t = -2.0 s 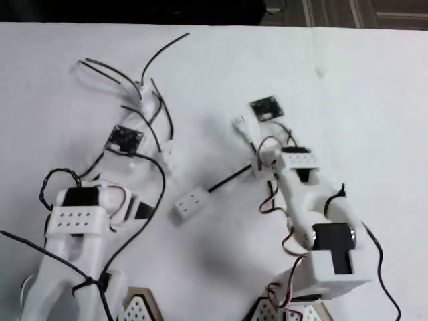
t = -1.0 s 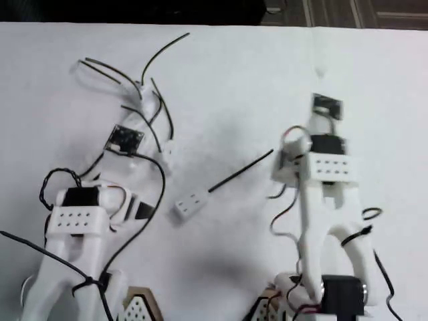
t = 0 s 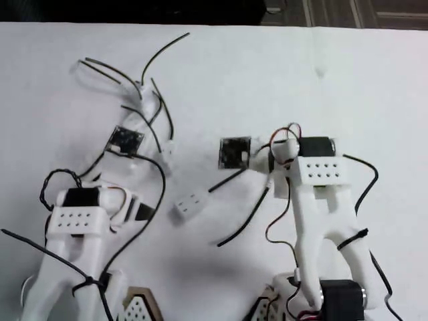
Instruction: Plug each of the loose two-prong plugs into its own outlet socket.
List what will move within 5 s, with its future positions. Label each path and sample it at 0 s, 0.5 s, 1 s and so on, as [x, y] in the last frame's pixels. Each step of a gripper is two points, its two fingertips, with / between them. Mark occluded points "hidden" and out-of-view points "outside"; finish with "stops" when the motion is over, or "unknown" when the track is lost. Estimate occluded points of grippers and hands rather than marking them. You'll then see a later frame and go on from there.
white plug with black cord: [274, 179] [271, 179] [280, 188] [274, 202] [264, 214] [267, 221] [269, 226] [266, 232] [262, 225] [243, 204] [227, 194]
left gripper: [154, 212]/[152, 216] [154, 212]/[152, 216] [154, 212]/[152, 216] [154, 212]/[152, 216] [154, 212]/[152, 216] [154, 212]/[152, 216] [154, 212]/[152, 216] [154, 212]/[152, 216] [153, 211]/[151, 215] [150, 208]/[149, 212] [151, 191]/[151, 195]
right gripper: [275, 185]/[273, 173] [274, 185]/[270, 173] [279, 194]/[278, 182] [272, 207]/[276, 196] [261, 219]/[268, 209] [264, 226]/[271, 216] [266, 232]/[273, 222] [264, 238]/[271, 228] [258, 231]/[267, 222] [239, 211]/[249, 205] [220, 200]/[232, 194]

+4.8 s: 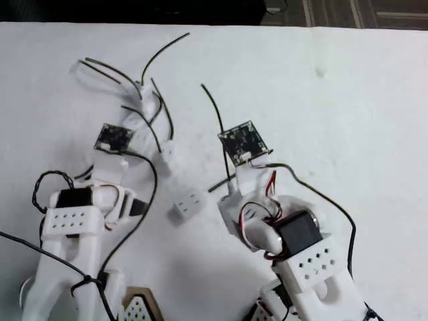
white plug with black cord: [232, 192] [219, 198] [208, 206] [200, 217] [192, 226] [194, 219] [201, 192] [188, 194] [183, 198] [184, 198] [189, 202]
left gripper: [148, 205]/[147, 210] [155, 169]/[156, 173] [165, 163]/[167, 167] [176, 179]/[179, 182] [186, 195]/[190, 198] [170, 202]/[173, 204] [88, 175]/[93, 174] [92, 190]/[98, 190] stops
right gripper: [227, 199]/[238, 195] [210, 201]/[222, 193] [198, 208]/[210, 198] [189, 219]/[201, 208] [183, 228]/[194, 215] [185, 223]/[197, 209] [190, 188]/[204, 182] [179, 193]/[195, 188] [174, 198]/[189, 193] [176, 197]/[192, 192] [181, 200]/[196, 194]

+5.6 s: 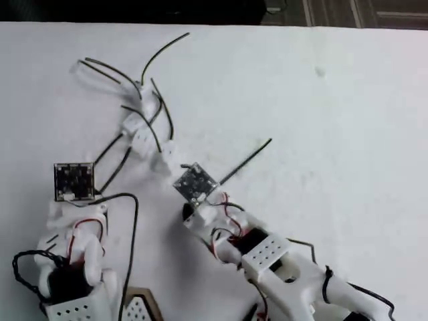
white plug with black cord: [195, 207] [197, 207] [195, 207] [199, 205] [198, 202] [196, 200] [193, 188] [187, 138] [195, 124] [202, 110] [206, 101]
white outlet socket with black cord: [203, 201] [203, 202] [203, 203] [203, 203] [203, 203] hidden hidden [186, 156] [191, 139] [196, 123] [199, 113]
white socket and plug pair with black cords: [165, 157] [165, 157] [165, 157] [165, 157] [165, 157] [165, 157] [163, 156] [154, 152] stops
left gripper: [92, 190]/[98, 190] [92, 190]/[98, 190] [92, 190]/[98, 190] [92, 190]/[98, 190] [92, 190]/[98, 190] [92, 190]/[98, 190] [92, 190]/[98, 190] [93, 190]/[98, 190] [95, 190]/[100, 190] [96, 189]/[102, 189] [104, 191]/[109, 191]
right gripper: [186, 205]/[200, 199] [189, 209]/[203, 201] [181, 215]/[204, 188] [201, 219]/[220, 195] [217, 225]/[220, 207] [205, 216]/[207, 204] [194, 200]/[196, 193] [188, 163]/[192, 157] [190, 157]/[195, 152] [192, 151]/[198, 147] [201, 158]/[207, 154]

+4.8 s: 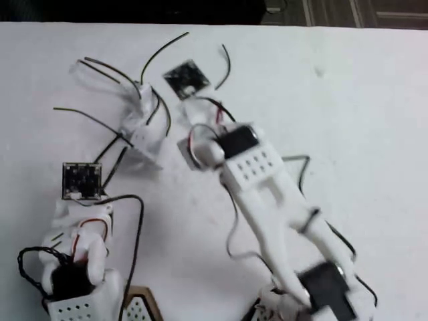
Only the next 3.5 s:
left gripper: [98, 189]/[103, 189] [113, 193]/[118, 194] [128, 197]/[134, 198] [131, 202]/[136, 204] [125, 208]/[130, 210] [120, 213]/[125, 215] stops
right gripper: [193, 148]/[199, 144] [213, 173]/[220, 170] [232, 197]/[240, 196] [244, 211]/[253, 211] [252, 218]/[261, 217] [259, 223]/[267, 222] stops

